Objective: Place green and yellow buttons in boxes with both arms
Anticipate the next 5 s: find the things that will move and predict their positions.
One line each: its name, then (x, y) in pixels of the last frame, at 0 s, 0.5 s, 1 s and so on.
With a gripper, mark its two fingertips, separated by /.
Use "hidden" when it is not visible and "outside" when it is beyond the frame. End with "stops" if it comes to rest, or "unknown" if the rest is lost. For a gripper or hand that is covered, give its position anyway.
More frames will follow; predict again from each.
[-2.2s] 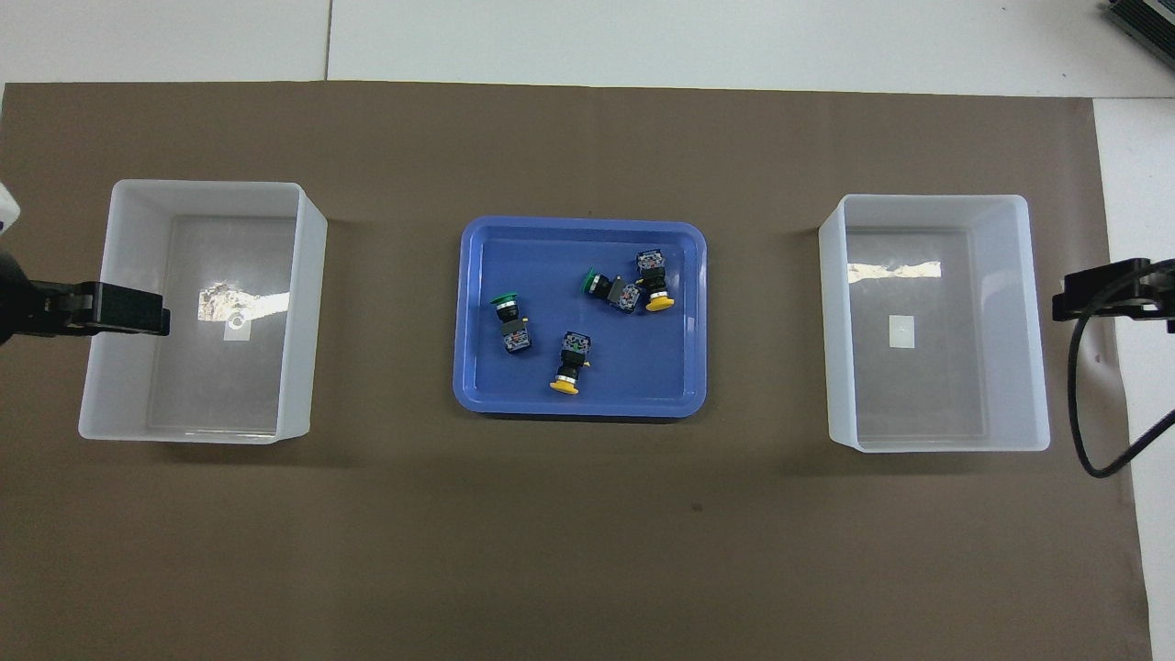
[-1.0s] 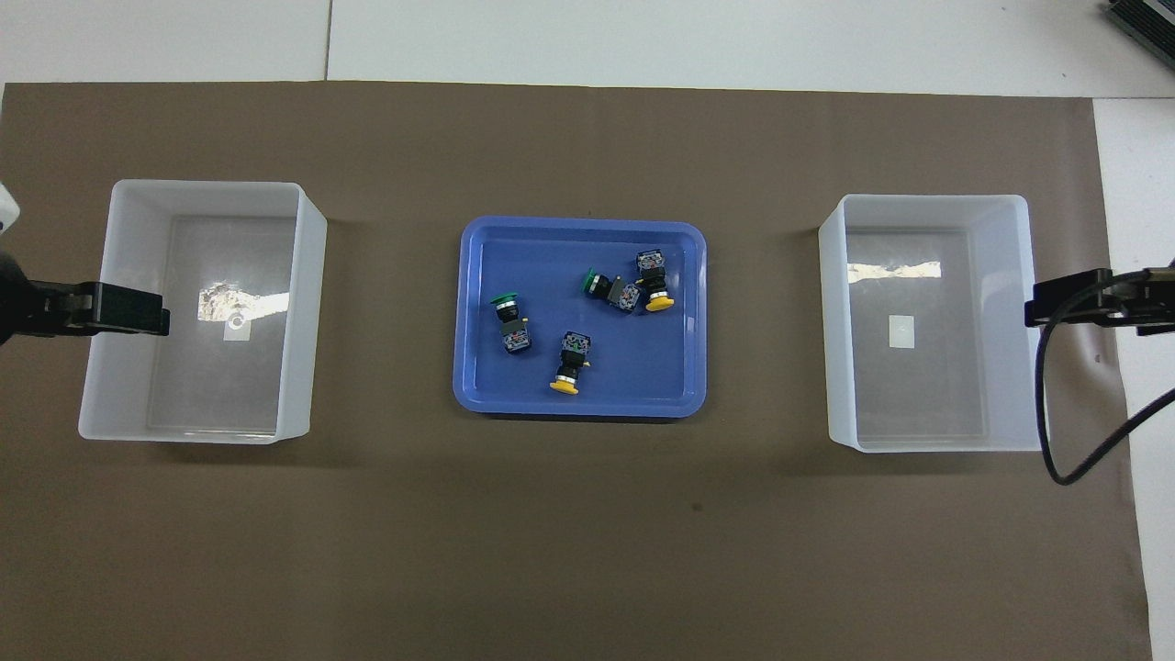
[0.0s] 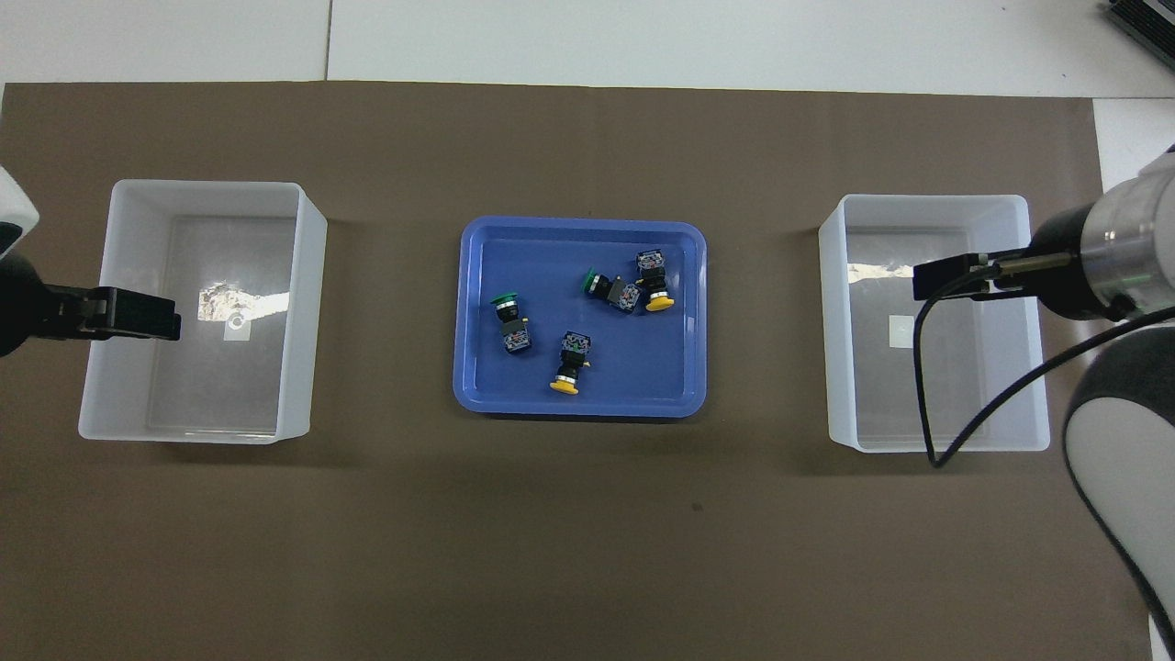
green push button: (613, 290) (613, 290) (613, 290) hidden hidden (612, 290) (634, 281) (741, 258) (926, 255) (922, 288) (907, 316)
robot's left gripper: (169, 326)/(61, 327) (181, 313)/(76, 314) (280, 278)/(187, 281) (304, 264)/(217, 271) (303, 259)/(217, 268) (303, 259)/(218, 268) (304, 259)/(218, 267) (341, 271)/(256, 275) (469, 269)/(392, 276) (571, 293)/(500, 300) (621, 330)/(553, 330)
robot's right gripper: (1020, 282)/(921, 287) (843, 243)/(759, 261) (697, 239)/(628, 263) (630, 261)/(573, 290) (628, 272)/(580, 302) (614, 285)/(585, 305) (618, 279)/(594, 295) (761, 251)/(728, 265) (947, 252)/(916, 264) (940, 284)/(912, 296) (916, 315)/(890, 326)

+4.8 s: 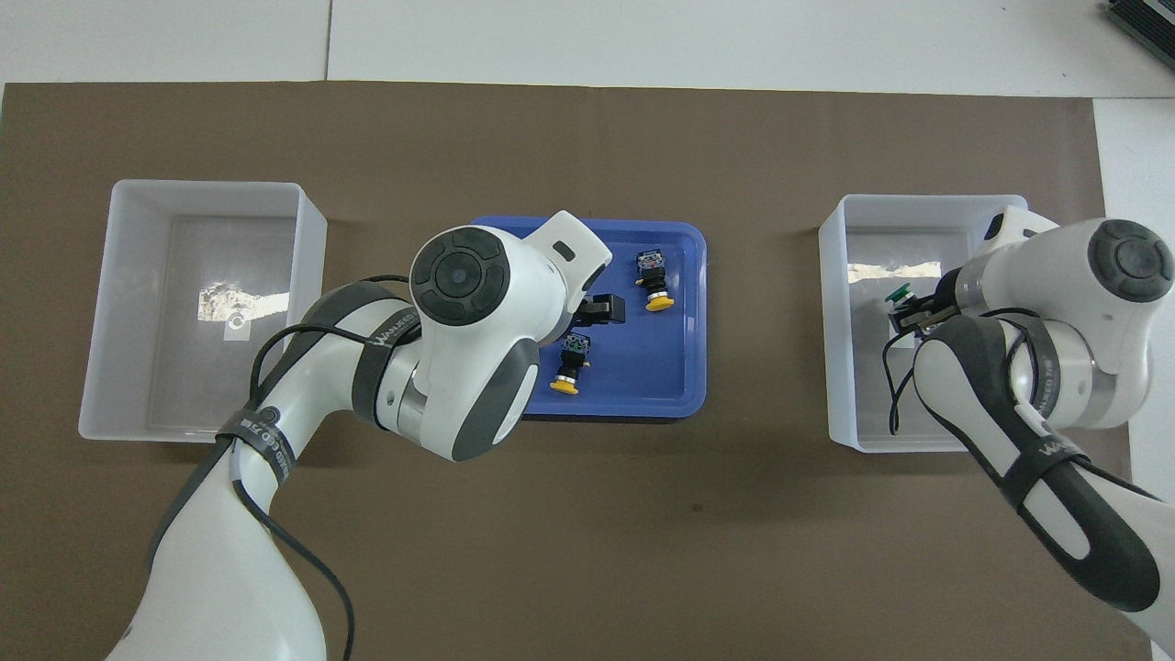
yellow push button: (571, 364) hidden hidden hidden hidden hidden (576, 365) (571, 346) (491, 290) (358, 268) (266, 289)
robot's left gripper: (603, 312)/(534, 315) (626, 351)/(558, 347) (618, 364)/(552, 354) (615, 363)/(552, 353) (611, 367)/(552, 356) (607, 364)/(558, 354) (598, 362)/(568, 356) (596, 351)/(566, 345) (532, 276)/(498, 275) (354, 243)/(317, 244) (257, 271)/(222, 272)
robot's right gripper: (925, 305)/(898, 316) (915, 318)/(886, 330) (959, 287)/(895, 310) (986, 261)/(915, 283) (978, 265)/(905, 282) (1029, 279)/(944, 292) (1026, 282)/(937, 293) (1026, 282)/(937, 293) (997, 278)/(912, 289) (790, 254)/(717, 267) (607, 295)/(537, 308)

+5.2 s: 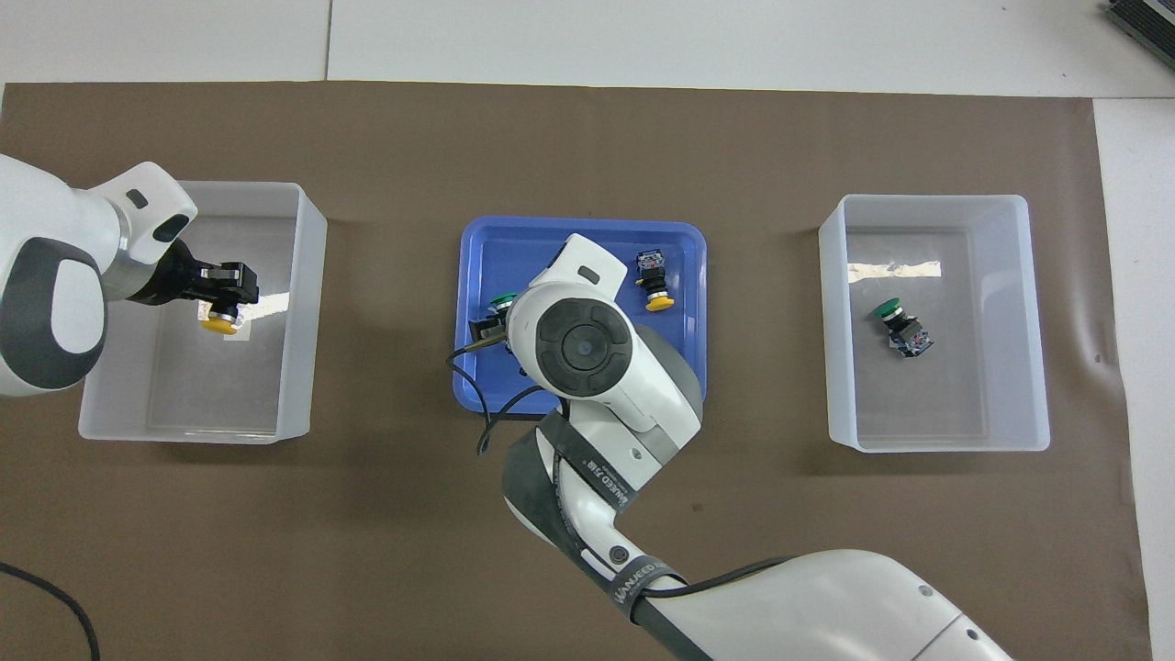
green push button: (510, 323) hidden hidden (510, 323) (510, 323) hidden (874, 233) (937, 276) (935, 307) (931, 314) (931, 316)
yellow push button: (224, 299) (228, 324) (238, 336) stops
robot's left gripper: (251, 292)/(218, 293) (252, 320)/(221, 321) (263, 330)/(233, 331) (267, 329)/(235, 330) (261, 309)/(209, 309) (206, 273)/(143, 270) (343, 254)/(280, 257) (485, 241)/(426, 248) (587, 249)/(534, 259) (623, 232)/(574, 244) (632, 228)/(583, 240)
robot's right gripper: (567, 304)/(500, 320) (551, 290)/(490, 311) (544, 291)/(485, 313) (531, 307)/(502, 319) (542, 289)/(516, 298) (709, 225)/(677, 233) (909, 222)/(877, 233) (965, 271)/(937, 282) (946, 293)/(920, 305) (959, 293)/(908, 314) (969, 263)/(896, 279)

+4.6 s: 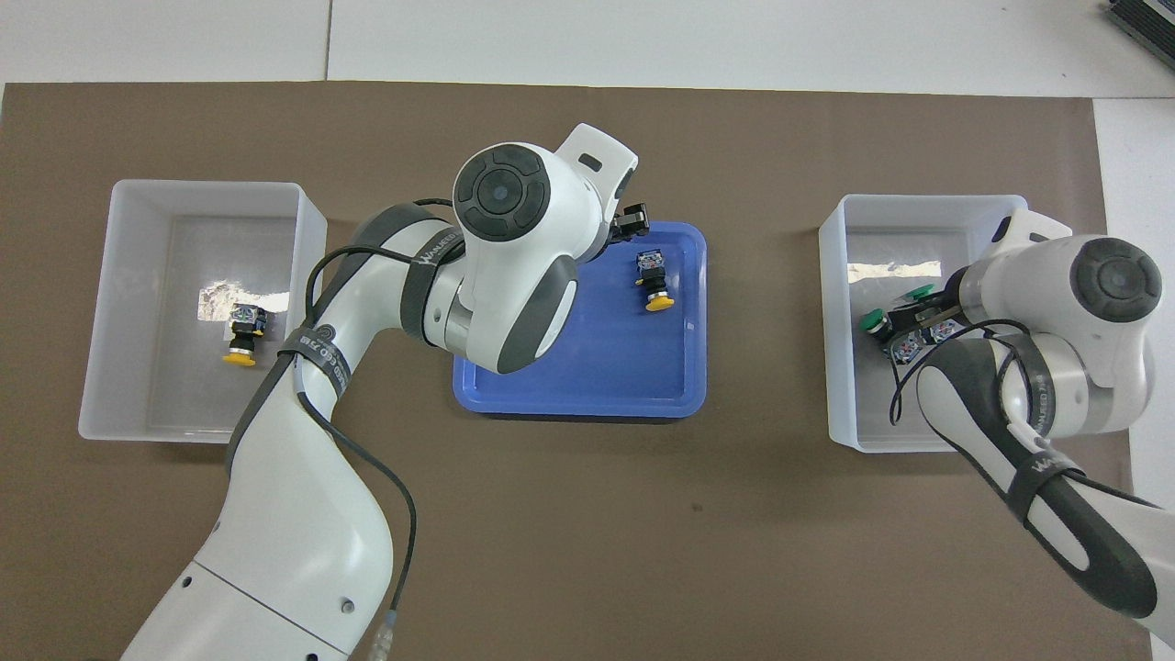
yellow push button: (654, 281) (654, 281) hidden hidden hidden hidden hidden hidden (521, 191) (386, 188) (213, 197)
robot's left gripper: (627, 230)/(578, 242) (636, 235)/(588, 246) (679, 270)/(632, 277) (689, 284)/(643, 289) (700, 287)/(655, 291) (690, 289)/(647, 292) (676, 288)/(652, 289) (656, 282)/(634, 284) (585, 230)/(562, 236) (378, 168)/(351, 175) (220, 214)/(195, 215)
robot's right gripper: (964, 288)/(902, 311) (985, 254)/(907, 268) (1052, 260)/(961, 258) outside/(1081, 323) outside/(1086, 334) outside/(1097, 332) outside/(1092, 332) outside/(1091, 332) outside/(1090, 332) outside/(1075, 333) outside/(1074, 333)

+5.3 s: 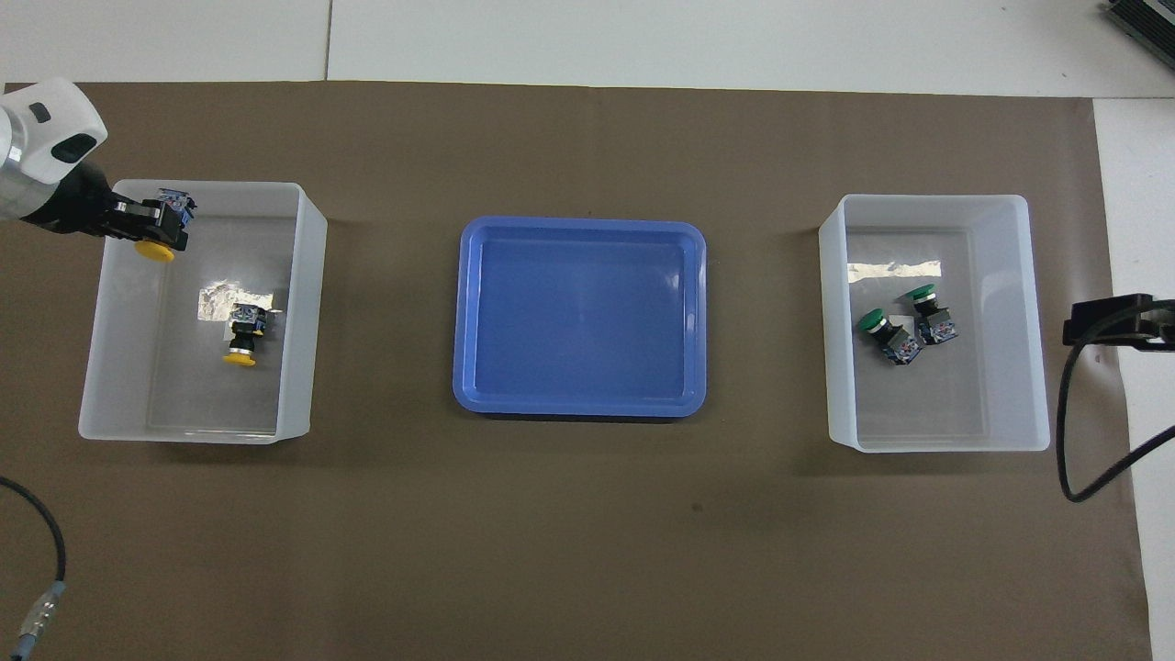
yellow push button: (165, 224) (176, 275) (194, 309) (204, 323) stops
robot's left gripper: (177, 240)/(153, 239) (187, 289)/(164, 287) (203, 320)/(181, 319) (214, 327)/(179, 325) (204, 305)/(153, 300) (128, 274)/(62, 269) (180, 271)/(95, 260) (214, 306)/(126, 295) (206, 311)/(112, 299) (198, 295)/(105, 286) (181, 291)/(85, 283)
robot's right gripper: outside/(1074, 333) outside/(1073, 333) outside/(1073, 334) outside/(1074, 333) outside/(1100, 327) outside/(1090, 319) stops

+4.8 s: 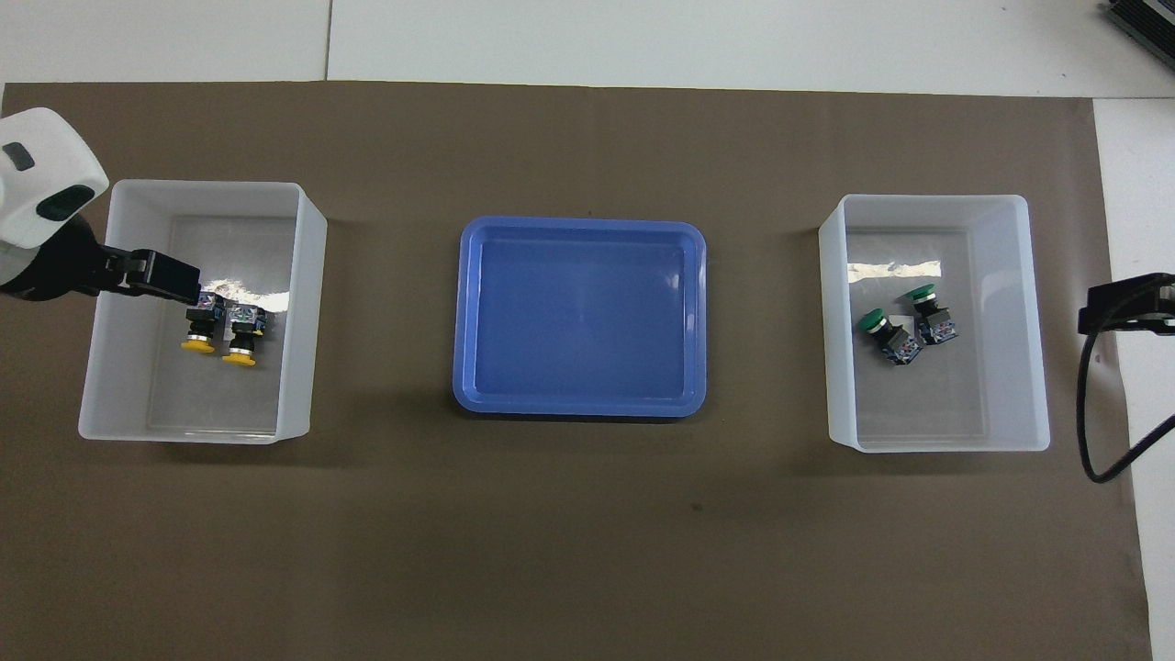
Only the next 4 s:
robot's left gripper: (190, 293)/(96, 285) (170, 291)/(71, 282) (168, 292)/(69, 284) (141, 297)/(41, 293) (136, 295)/(35, 296) (113, 290)/(9, 299) stops

